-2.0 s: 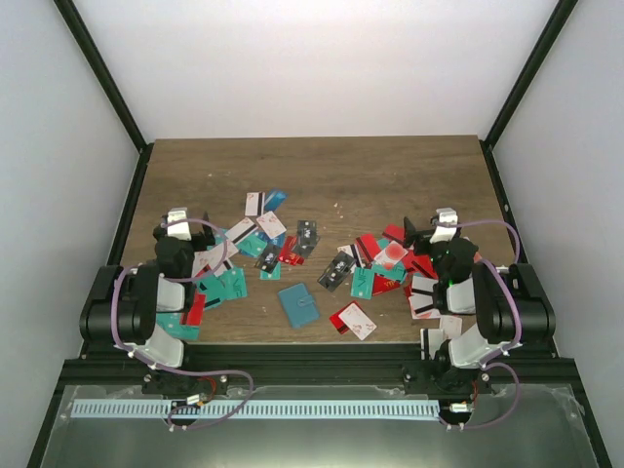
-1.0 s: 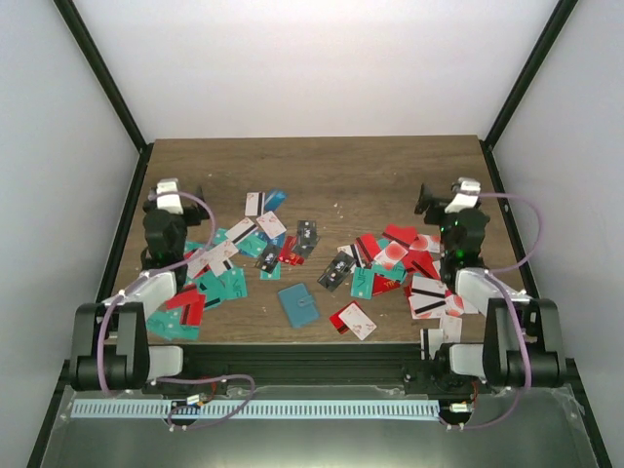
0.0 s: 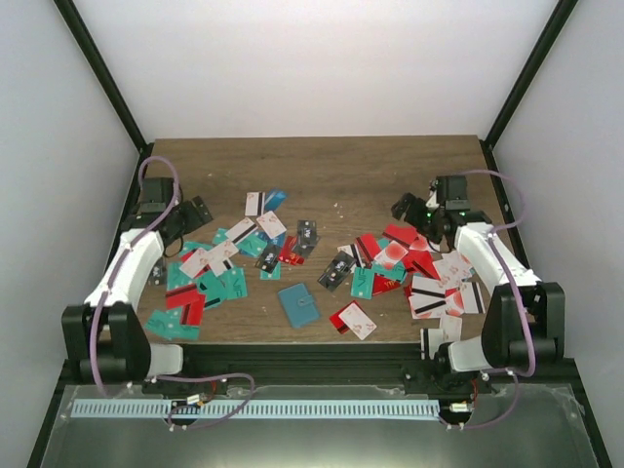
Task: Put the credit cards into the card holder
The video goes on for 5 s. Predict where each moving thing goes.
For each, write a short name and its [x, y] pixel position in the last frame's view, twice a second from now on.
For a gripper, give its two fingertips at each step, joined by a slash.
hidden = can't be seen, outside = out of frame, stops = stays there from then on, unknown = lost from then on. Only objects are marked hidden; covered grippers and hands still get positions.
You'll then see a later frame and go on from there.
blue card holder: [298, 305] [298, 305] [298, 305] [298, 305] [295, 306] [289, 308] [288, 308] [290, 304] [295, 273] [298, 264] [295, 257]
robot's left gripper: [176, 229]/[206, 211] [208, 260]/[234, 248] [254, 296]/[273, 288] [254, 295]/[271, 288] [251, 302]/[268, 295] [256, 310]/[272, 302] [268, 311]/[280, 304] [281, 306]/[282, 306] [284, 272]/[285, 271] [287, 264]/[288, 264] [281, 262]/[290, 256]
robot's right gripper: [392, 208]/[419, 225] [340, 250]/[370, 254] [303, 300]/[326, 287] [296, 305]/[318, 292] [295, 310]/[312, 302] [297, 317]/[309, 312] [297, 319]/[305, 316] [301, 318]/[308, 316] [307, 290]/[322, 288] [301, 277]/[308, 277] [299, 270]/[300, 270]

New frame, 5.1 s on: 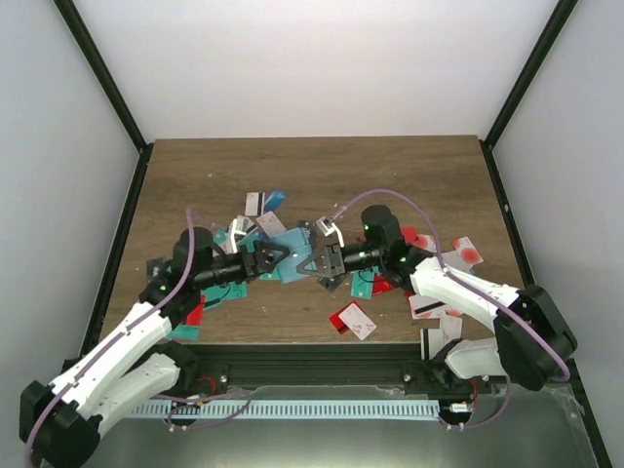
blue card holder: [293, 255] [294, 253] [295, 255] [292, 257] [291, 264] [291, 272] [295, 276] [298, 275] [300, 274] [302, 276] [300, 284]
robot's left gripper: [277, 261]/[290, 252] [277, 250]/[278, 252] [289, 253]/[289, 254] [287, 252]/[288, 251] [284, 262]/[286, 261] [287, 269]/[288, 268] [291, 272]/[293, 271] [294, 270]/[295, 270] [295, 270]/[297, 269] [298, 272]/[300, 271] [294, 283]/[296, 283]
robot's right gripper: [298, 268]/[299, 269] [305, 266]/[304, 266] [305, 272]/[303, 272] [292, 266]/[296, 261] [305, 268]/[324, 259] [293, 270]/[319, 260] [289, 269]/[317, 261] [295, 276]/[320, 268] [302, 275]/[327, 269] [334, 258]/[358, 257] [329, 280]/[346, 277]

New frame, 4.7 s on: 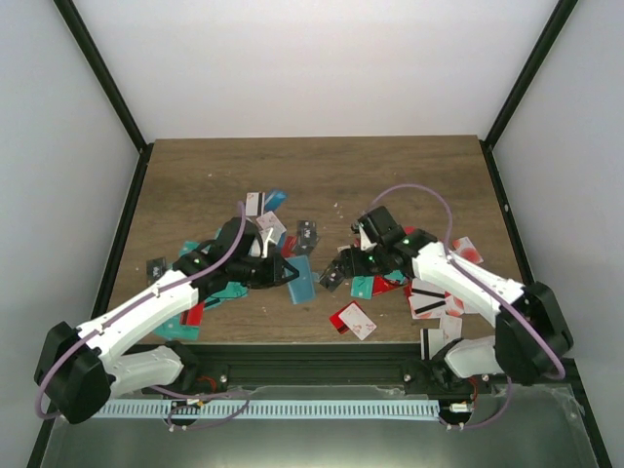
blue card holder: [300, 280] [300, 288] [300, 293] [300, 295] [299, 303] [298, 301] stops
robot's left gripper: [296, 275]/[298, 275] [294, 287]/[296, 286] [298, 289]/[300, 288] [298, 290]/[300, 289] [280, 299]/[297, 297] [276, 300]/[308, 305] [274, 299]/[305, 304] [271, 297]/[297, 302] [269, 294]/[295, 298] [267, 293]/[295, 297] [266, 289]/[279, 290]
robot's right gripper: [339, 267]/[362, 265] [323, 291]/[338, 289] [312, 303]/[323, 301] [315, 299]/[315, 299] [319, 308]/[319, 308] [315, 304]/[315, 304] [314, 304]/[315, 304] [318, 306]/[318, 306] [322, 310]/[322, 310] [323, 312]/[323, 312] [326, 315]/[326, 315]

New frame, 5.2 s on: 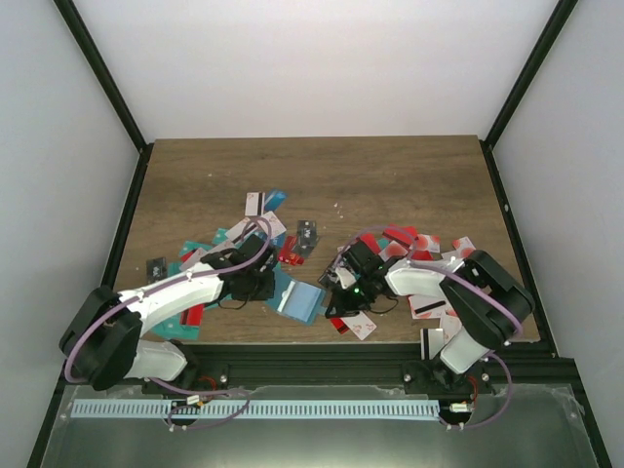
blue card holder: [294, 297] [284, 300] [278, 301] [282, 301] [285, 301] stops
white card with red circle: [391, 254] hidden hidden hidden hidden [389, 256] [389, 256] [388, 256] [386, 256] [382, 255] [379, 257]
robot's left gripper: [266, 291]/[268, 291] [257, 303]/[258, 303] [242, 316]/[254, 312] [245, 304]/[265, 295] [259, 279]/[283, 272] [313, 256]/[336, 254] [371, 237]/[390, 235] [378, 241]/[396, 239] [377, 245]/[394, 243] stops
robot's right gripper: [327, 316]/[327, 316] [316, 305]/[316, 305] [311, 301]/[312, 301] [313, 298]/[326, 297] [333, 278]/[366, 279] [372, 251]/[403, 264] [385, 248]/[403, 264] [387, 252]/[401, 265] [388, 254]/[397, 263] [384, 254]/[391, 262] [381, 254]/[388, 262]

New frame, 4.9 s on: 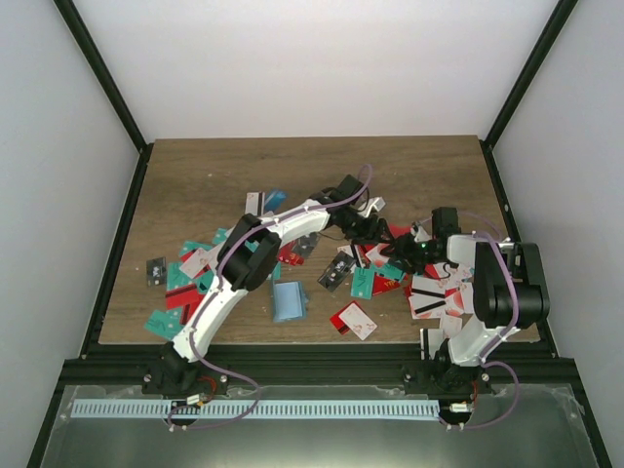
white card with red circle: [380, 255] [369, 264] hidden hidden [364, 264] [367, 261] [368, 257] stops
robot's left gripper: [376, 244]/[391, 243] [362, 255]/[377, 251] [360, 274]/[375, 271] [360, 268]/[378, 268] [359, 258]/[378, 261] [356, 255]/[376, 258] [356, 251]/[376, 255] [355, 246]/[378, 251] [339, 223]/[360, 226] [340, 215]/[361, 218] [350, 220]/[368, 222]
robot's right gripper: [381, 254]/[389, 262] [370, 262]/[378, 270] [362, 274]/[371, 282] [370, 274]/[381, 282] [370, 265]/[381, 274] [370, 264]/[380, 272] [371, 260]/[380, 268] [372, 258]/[382, 266] [373, 267]/[383, 275] [373, 269]/[384, 277] [375, 261]/[385, 271]

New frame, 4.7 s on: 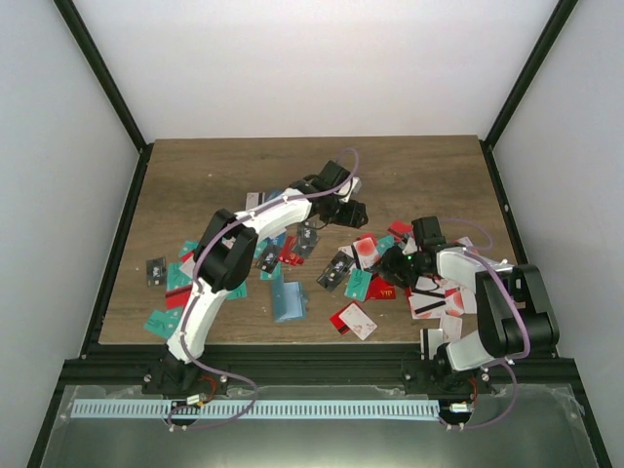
white card with red circle: [366, 253] [366, 253] [369, 258] [370, 264] [369, 268] [372, 268] [379, 268] [379, 255] [358, 263] [335, 271] [316, 279]
robot's left gripper: [344, 217]/[364, 220] [351, 227]/[368, 228] [358, 241]/[373, 244] [355, 253]/[370, 255] [357, 256]/[371, 257] [359, 263]/[372, 263] [362, 270]/[375, 269] [347, 260]/[364, 261] [312, 224]/[333, 236] [294, 245]/[307, 260] [303, 272]/[311, 284]
robot's right gripper: [373, 267]/[384, 276] [374, 258]/[383, 268] [374, 259]/[383, 269] [375, 263]/[382, 272] [374, 273]/[379, 281] [379, 265]/[383, 272] [380, 270]/[382, 272] [381, 255]/[381, 255] [334, 248]/[334, 248] [318, 275]/[318, 275] [320, 281]/[320, 280]

